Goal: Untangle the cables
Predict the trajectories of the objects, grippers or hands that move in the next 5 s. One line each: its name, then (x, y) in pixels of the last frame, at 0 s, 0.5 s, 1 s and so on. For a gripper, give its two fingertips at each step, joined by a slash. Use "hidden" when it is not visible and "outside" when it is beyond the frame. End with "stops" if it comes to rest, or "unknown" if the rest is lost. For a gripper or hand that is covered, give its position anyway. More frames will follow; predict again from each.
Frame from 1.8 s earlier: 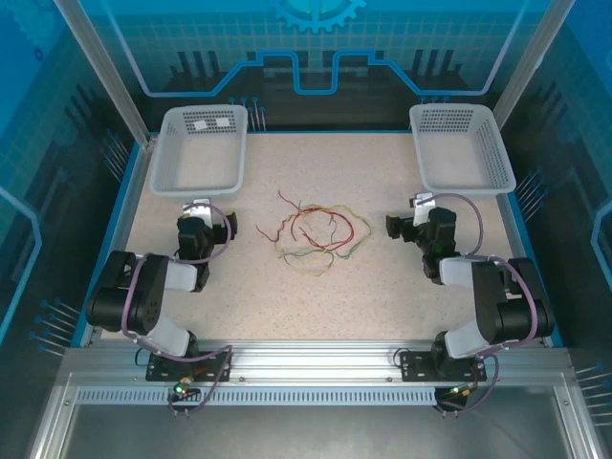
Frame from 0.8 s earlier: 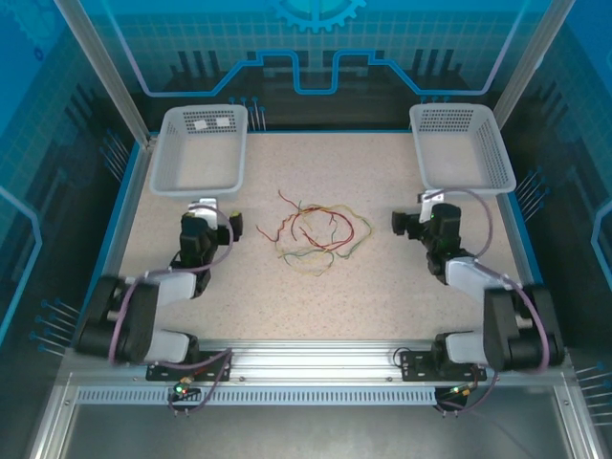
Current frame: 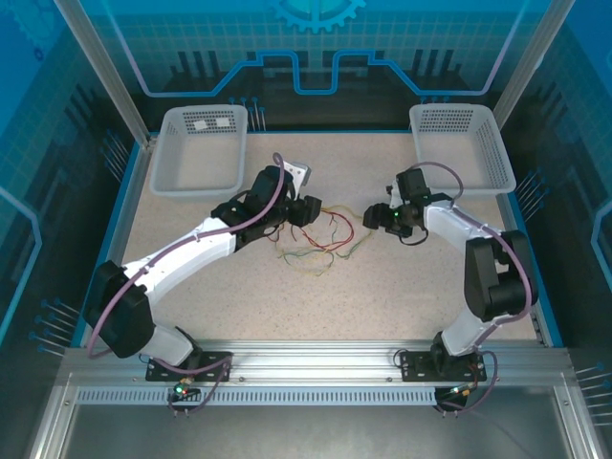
yellow-green cable: (342, 222) (345, 225) (349, 213) (360, 184) (361, 170) (364, 171) (365, 174) (366, 177) (363, 173) (361, 172) (338, 166)
yellow-green cable: (346, 224) (348, 227) (352, 215) (362, 186) (364, 171) (367, 172) (369, 175) (371, 177) (369, 174) (368, 172) (362, 174)
robot's left gripper: (297, 197)/(316, 204) (297, 198)/(316, 205) (297, 195)/(317, 202) (289, 189)/(310, 196) (326, 178)/(346, 194) (353, 187)/(370, 203) (360, 201)/(360, 201) (357, 197)/(358, 197) (356, 195)/(356, 195) (354, 195)/(355, 195) (321, 188)/(322, 189)
robot's right gripper: (367, 223)/(385, 229) (368, 235)/(368, 235) (374, 216)/(375, 216) (383, 180)/(383, 180) (385, 169)/(385, 169) (382, 172)/(382, 172) (384, 172)/(384, 172) (372, 176)/(390, 182) (364, 192)/(380, 195) (370, 189)/(370, 189) (397, 188)/(397, 189)

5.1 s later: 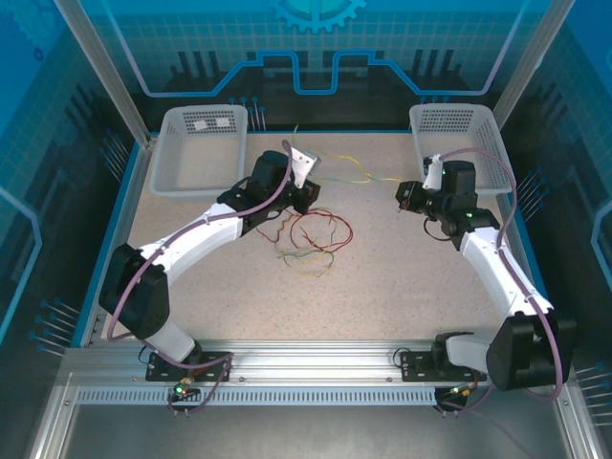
yellow-green cable: (332, 164) (321, 167) (312, 174) (293, 168) (266, 158) (238, 149) (209, 141) (203, 163) (201, 168) stops
yellow-green cable: (361, 175) (365, 177) (365, 179) (362, 174) (381, 170) (406, 166) (431, 163) (413, 163) (388, 166) (361, 171) (337, 176)
robot's left gripper: (316, 187)/(316, 187) (297, 182)/(298, 182) (284, 175)/(284, 175) (264, 165)/(265, 166) (193, 152)/(194, 152) (186, 151)/(187, 151) (177, 159)/(178, 159) (176, 168)/(187, 164) (203, 139)/(231, 134) (297, 167)/(318, 196) (320, 177)/(320, 179)
robot's right gripper: (399, 190)/(400, 190) (405, 189)/(406, 189) (415, 188)/(415, 188) (423, 187)/(424, 187) (475, 192)/(475, 192) (473, 186)/(474, 186) (464, 171)/(464, 171) (447, 167)/(447, 167) (408, 157)/(408, 157) (379, 156)/(379, 156) (369, 164)/(369, 164)

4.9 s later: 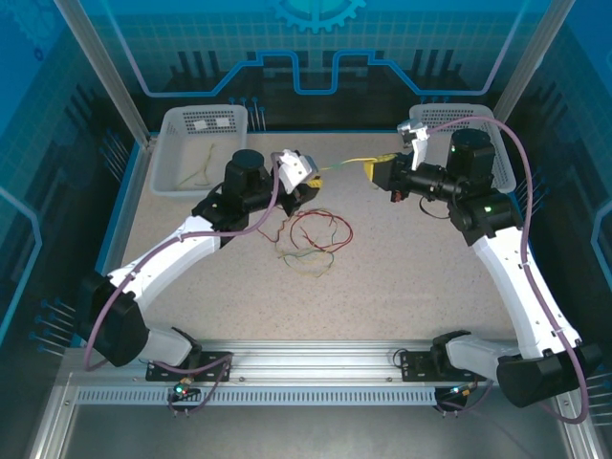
yellow-green cable: (339, 174) (329, 182) (318, 190) (320, 183) (319, 188) (317, 195) (307, 184) (240, 171) (224, 157) (209, 148) (204, 155)
robot's left gripper: (318, 177)/(321, 183) (324, 165)/(325, 167) (331, 158)/(332, 159) (322, 160)/(323, 161) (326, 170)/(327, 171) (323, 168)/(323, 169) (303, 157)/(304, 158) (229, 145)/(230, 145) (176, 108)/(178, 108) (191, 125)/(194, 124) (174, 133)/(195, 124)
robot's right gripper: (366, 165)/(367, 165) (363, 167)/(363, 167) (322, 200)/(322, 200) (354, 182)/(354, 182) (351, 193)/(351, 193) (331, 210)/(331, 210) (332, 202)/(343, 198) (373, 187)/(399, 181) (378, 197)/(404, 195) stops

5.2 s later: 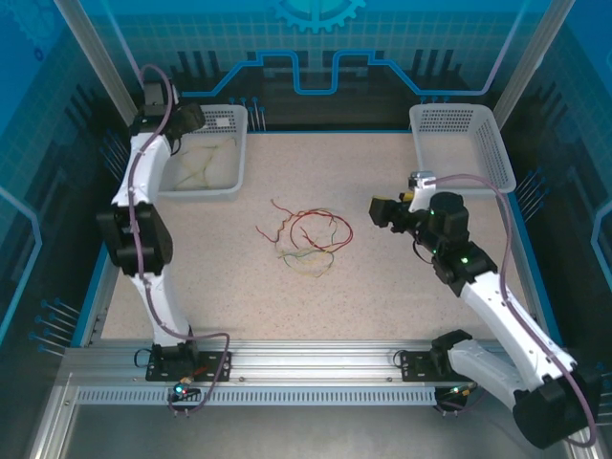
red cable: (322, 228) (322, 228) (322, 228) (323, 228) (324, 228) (329, 228) (347, 213) (350, 197) (344, 193) (342, 193) (340, 202)
red cable: (321, 231) (321, 231) (321, 231) (322, 231) (323, 230) (328, 230) (343, 215) (346, 199) (341, 194) (339, 194) (338, 205)
red cable: (294, 223) (294, 223) (291, 222) (278, 217) (266, 212) stops
yellow and green cable pair: (311, 255) (311, 255) (308, 254) (295, 247) (282, 240) stops
robot's left gripper: (172, 123)/(196, 116) (276, 199)/(298, 203) (313, 231)/(337, 243) (304, 235)/(309, 236) (279, 228)/(296, 232) (260, 208)/(294, 214) (277, 208)/(304, 215) (299, 197)/(324, 207) (296, 192)/(321, 203) (302, 195)/(305, 196) (293, 197)/(294, 197)
robot's right gripper: (374, 198)/(400, 196) (343, 201)/(364, 202) (351, 209)/(370, 214) (349, 223)/(368, 226) (345, 231)/(362, 232) (354, 231)/(354, 231) (372, 213)/(372, 213) (373, 196)/(373, 196) (368, 192)/(368, 192) (367, 190)/(367, 190) (362, 210)/(363, 210)

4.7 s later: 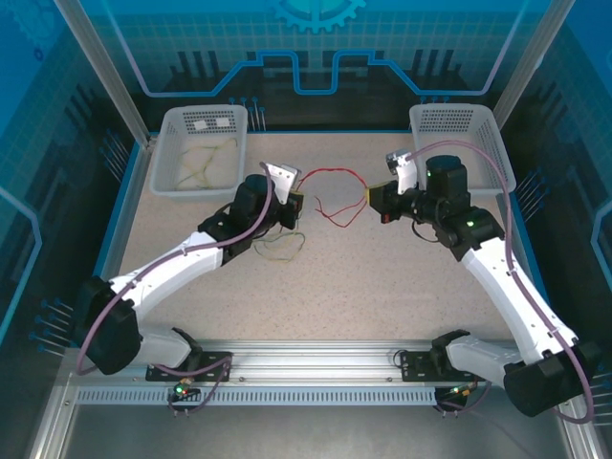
red cable: (341, 193) (338, 208) (335, 223) (333, 230) (336, 237) (338, 234) (358, 222) (383, 208) (407, 194) (471, 210) (500, 215)
red cable: (338, 194) (337, 213) (336, 231) (333, 238) (336, 245) (339, 245) (337, 228) (334, 208) (331, 188) (318, 181) (316, 175)
robot's left gripper: (299, 195)/(300, 196) (293, 197)/(294, 197) (307, 202)/(308, 203) (319, 212)/(320, 213) (325, 215)/(325, 216) (324, 217)/(324, 218) (319, 211)/(319, 212) (295, 196)/(296, 197) (262, 172)/(263, 173) (258, 158)/(259, 158) (267, 147)/(268, 148)
robot's right gripper: (368, 191)/(368, 191) (359, 223)/(366, 220) (355, 201)/(375, 191) (324, 211)/(330, 202) (313, 213)/(317, 206) (315, 204)/(315, 204) (357, 181)/(357, 181) (413, 179)/(413, 179) (480, 181)/(480, 181) (540, 207)/(540, 207) (550, 204)/(550, 204)

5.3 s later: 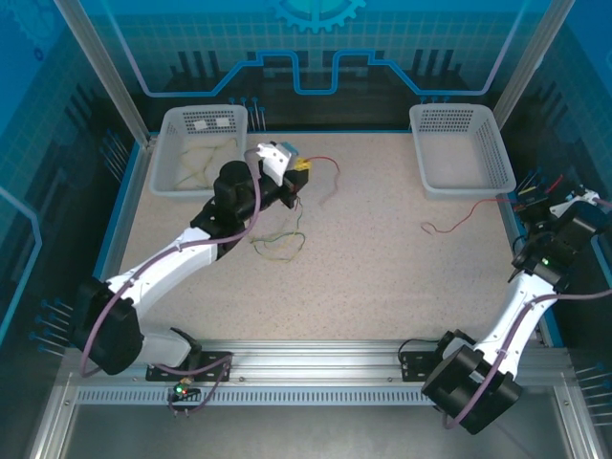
red cable: (488, 207) (480, 175) (499, 148) (503, 160) (492, 170) (464, 151) (457, 158) (450, 166) (443, 170) (438, 168) (438, 168)
red cable: (325, 174) (355, 225) (355, 224) (348, 217) (354, 211) (361, 212) (361, 213) (361, 214) (360, 213) (357, 212) (362, 213)
robot's left gripper: (308, 163)/(308, 163) (320, 181)/(321, 182) (323, 183)/(324, 183) (327, 186)/(327, 187) (332, 189)/(332, 190) (338, 191)/(339, 192) (337, 190)/(338, 191) (337, 191)/(337, 191) (335, 192)/(335, 193) (328, 188)/(329, 189) (332, 192)/(333, 193)
robot's right gripper: (528, 192)/(528, 192) (515, 145)/(515, 145) (544, 113)/(544, 113) (542, 151)/(542, 151) (528, 155)/(528, 155) (487, 136)/(487, 136) (468, 152)/(480, 167) (474, 152)/(497, 176) (413, 179)/(440, 188) (357, 232)/(382, 216) (363, 203)/(366, 202)

